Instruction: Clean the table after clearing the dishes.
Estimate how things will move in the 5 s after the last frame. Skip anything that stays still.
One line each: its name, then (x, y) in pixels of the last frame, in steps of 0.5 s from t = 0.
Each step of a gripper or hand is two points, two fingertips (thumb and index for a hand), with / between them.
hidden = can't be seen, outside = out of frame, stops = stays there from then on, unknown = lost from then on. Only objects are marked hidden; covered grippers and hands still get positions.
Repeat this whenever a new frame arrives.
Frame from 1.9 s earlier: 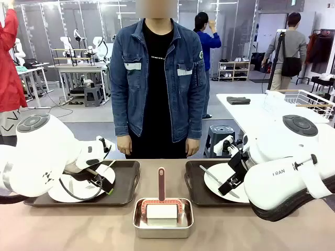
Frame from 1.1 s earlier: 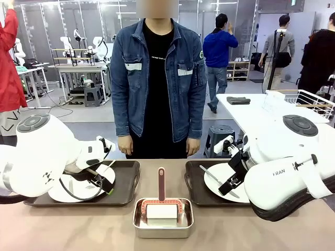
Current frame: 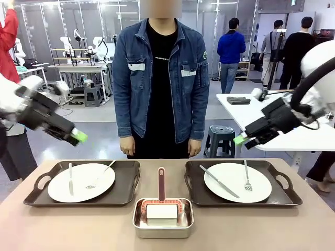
dark brown tray: (85, 184) (85, 184) (85, 184) (85, 184) (104, 171) (129, 155) (198, 126) (234, 115) (250, 115) (255, 113) (255, 113)
white plate: (82, 183) (82, 183) (82, 183) (82, 183) (100, 170) (122, 154) (194, 126) (232, 115) (247, 115) (253, 113) (254, 113)
silver knife: (71, 180) (71, 180) (71, 180) (71, 180) (87, 168) (108, 154) (188, 129) (232, 119) (248, 117) (257, 115) (257, 115)
silver fork: (100, 175) (100, 175) (100, 175) (100, 175) (116, 162) (135, 146) (198, 122) (230, 112) (245, 113) (252, 112) (252, 112)
hand on the left: (134, 152)/(132, 156) (139, 151)/(137, 156) (129, 153)/(127, 158) (69, 153)/(61, 160) (67, 150)/(60, 157) (83, 147)/(78, 154) (171, 131)/(167, 136) (231, 123)/(227, 129) (254, 121)/(250, 127) (259, 117)/(255, 123) (258, 113)/(254, 118)
hand on the right: (189, 152)/(190, 157) (194, 152)/(194, 157) (196, 153)/(197, 158) (161, 154)/(164, 161) (156, 147)/(161, 153) (160, 137)/(166, 141) (193, 111)/(198, 114) (212, 101)/(215, 104) outside outside outside
robot's left gripper: (83, 140)/(77, 143) outside outside outside outside outside outside outside (98, 126)/(88, 123) (125, 162)/(121, 147) (123, 162)/(119, 147)
robot's right gripper: (247, 148)/(237, 142) (318, 164)/(315, 149) outside outside stops

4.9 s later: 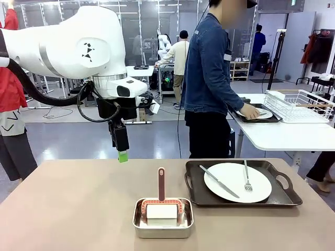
pink lint roller: (162, 200) (162, 200) (162, 200) (162, 200) (162, 200) (162, 200) (162, 201) (162, 190) (126, 171) (100, 167) (108, 169)
silver fork: (252, 112) (253, 112) (252, 106) (255, 87) (256, 80) (254, 81) (251, 84) (249, 85) (269, 83) (280, 89) hidden
dark gray cloth: (238, 100) (237, 100) (238, 94) (249, 84) (254, 83) (252, 82) (249, 83) (246, 85) (245, 86) (247, 88) (246, 92)
hand on the left: (259, 113)/(255, 118) (254, 112)/(251, 115) (252, 107)/(248, 110) (255, 88)/(252, 93) (252, 80)/(250, 85) (250, 80)/(247, 86) (249, 81)/(246, 87) (245, 83)/(243, 88) (265, 80)/(264, 84) (283, 83)/(281, 88) (268, 99)/(265, 104)
robot's left gripper: (122, 161)/(118, 146) (138, 170)/(144, 153) (159, 175)/(163, 161) (164, 180)/(166, 169) (162, 186)/(164, 176) (163, 190)/(163, 189) (163, 190)/(164, 189) (164, 184)/(164, 182) (126, 140)/(122, 140) (94, 153)/(90, 155) (95, 150)/(91, 151)

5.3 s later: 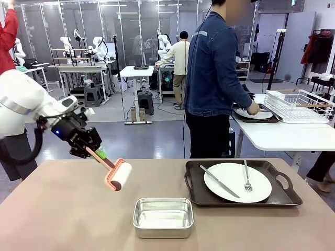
pink lint roller: (113, 170) (120, 174) (114, 176) (97, 179) (63, 179) (36, 178) (22, 175) (21, 170) (22, 169) (39, 159) (99, 151)
white plate: (254, 113) (254, 113) (254, 113) (254, 113) (254, 113) (254, 113) (254, 113) (254, 111) (251, 102) (255, 100) (255, 100)
silver knife: (260, 111) (253, 93) (250, 92) (251, 92) (268, 83) (278, 83) (278, 94) stops
dark gray cloth: (245, 94) (251, 93) (250, 89) (249, 90) (246, 86) (247, 87) (247, 94) (244, 95) (250, 95) stops
hand on the left: (259, 109)/(255, 113) (252, 89)/(249, 95) (248, 89)/(245, 94) (250, 89)/(248, 94) (269, 82)/(267, 87) (281, 83)/(279, 88) (276, 97)/(275, 103) (255, 110)/(256, 115) (251, 97)/(247, 103) (251, 96)/(248, 102) (253, 96)/(250, 102)
robot's left gripper: (104, 157)/(100, 160) (113, 163)/(110, 166) (111, 169)/(109, 172) (88, 171)/(86, 174) (57, 171)/(55, 174) (23, 170)/(20, 173) (15, 161)/(11, 162) (15, 159)/(11, 161) (16, 159)/(11, 160) (32, 144)/(28, 144) (102, 140)/(101, 137)

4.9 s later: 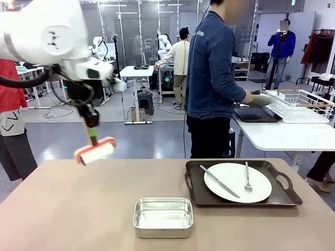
pink lint roller: (94, 145) (119, 175) (124, 181) (148, 186) (163, 192) (162, 199) stops
white plate: (255, 100) (255, 100) (254, 94) (291, 69) (315, 82) (311, 96) (316, 97) stops
dark gray cloth: (252, 96) (252, 95) (251, 89) (246, 88) (238, 91) hidden (237, 91) (237, 95) (237, 98) stops
hand on the left: (253, 96)/(250, 102) (252, 96)/(249, 101) (255, 90)/(253, 95) (288, 70)/(289, 77) (317, 68)/(316, 81) (319, 78)/(319, 87) (309, 89)/(306, 97) (238, 120)/(239, 125) (213, 131)/(216, 135) (214, 130)/(217, 133) (204, 131)/(208, 134)
hand on the right: outside outside outside outside outside outside outside (233, 92)/(237, 93) (232, 95)/(235, 95) (230, 95)/(235, 93) (240, 95)/(247, 92)
robot's left gripper: (92, 134)/(89, 131) (121, 170)/(122, 164) (120, 171)/(121, 166) (148, 176)/(149, 171) (163, 182)/(164, 179) (162, 191)/(163, 188) (161, 192)/(162, 185) (161, 186)/(162, 176) (159, 180)/(160, 168) (159, 180)/(160, 168) (158, 170)/(158, 160)

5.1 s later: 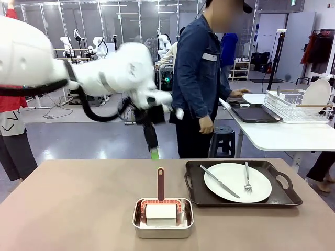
dark brown tray: (241, 183) (241, 183) (241, 183) (241, 183) (239, 181) (235, 178) (223, 145) (225, 121) (235, 108) hidden hidden
white plate: (238, 183) (238, 183) (238, 183) (238, 183) (236, 181) (233, 177) (223, 143) (226, 119) (238, 106) hidden hidden
silver knife: (220, 182) (220, 182) (220, 182) (220, 182) (219, 181) (218, 177) (213, 145) (218, 122) (237, 109) hidden hidden
silver fork: (247, 177) (247, 177) (247, 177) (247, 177) (246, 175) (242, 172) (229, 139) (228, 116) (237, 104) hidden hidden
hand on the left: (202, 131)/(206, 134) (136, 140)/(133, 146) (140, 144)/(138, 150) (163, 151)/(161, 156) (176, 156)/(172, 161) (181, 161)/(178, 167) (178, 140)/(175, 145) (200, 124)/(196, 129) (232, 114)/(227, 119) outside outside
hand on the right: (242, 95)/(250, 92) (205, 128)/(207, 134) (207, 144)/(210, 150) (241, 149)/(245, 154) (269, 152)/(274, 156) (263, 159)/(269, 161) (240, 130)/(245, 132) (222, 108)/(227, 110) (221, 97)/(225, 98) (226, 94)/(230, 95) (230, 92)/(233, 93)
robot's left gripper: (154, 157)/(152, 150) (84, 111)/(80, 120) outside outside outside stops
robot's right gripper: outside outside outside outside outside outside outside outside (319, 126)/(313, 122) (229, 154)/(226, 171) (219, 172)/(218, 192)

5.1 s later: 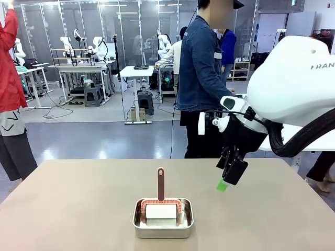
pink lint roller: (161, 200) (161, 200) (161, 200) (161, 200) (161, 200) (161, 200) (161, 200) (161, 200) (163, 187) (169, 154) (197, 146)
silver knife: hidden hidden (253, 109) (250, 83) hidden hidden hidden hidden hidden (276, 83) (273, 91)
dark gray cloth: hidden hidden hidden (245, 90) (238, 92) hidden hidden hidden hidden (256, 85) hidden
hand on the left: outside outside (259, 107)/(255, 110) (249, 84)/(246, 89) outside outside outside outside outside (283, 77)/(280, 83) (253, 106)/(250, 109)
robot's right gripper: (219, 170)/(218, 190) (211, 166)/(211, 186) (164, 156)/(168, 170) (159, 157)/(163, 168) (160, 167)/(162, 178) (161, 176)/(162, 187) (160, 186)/(160, 188) (161, 188)/(161, 189) (160, 183)/(160, 185) (171, 140)/(170, 142) (206, 134)/(201, 134)

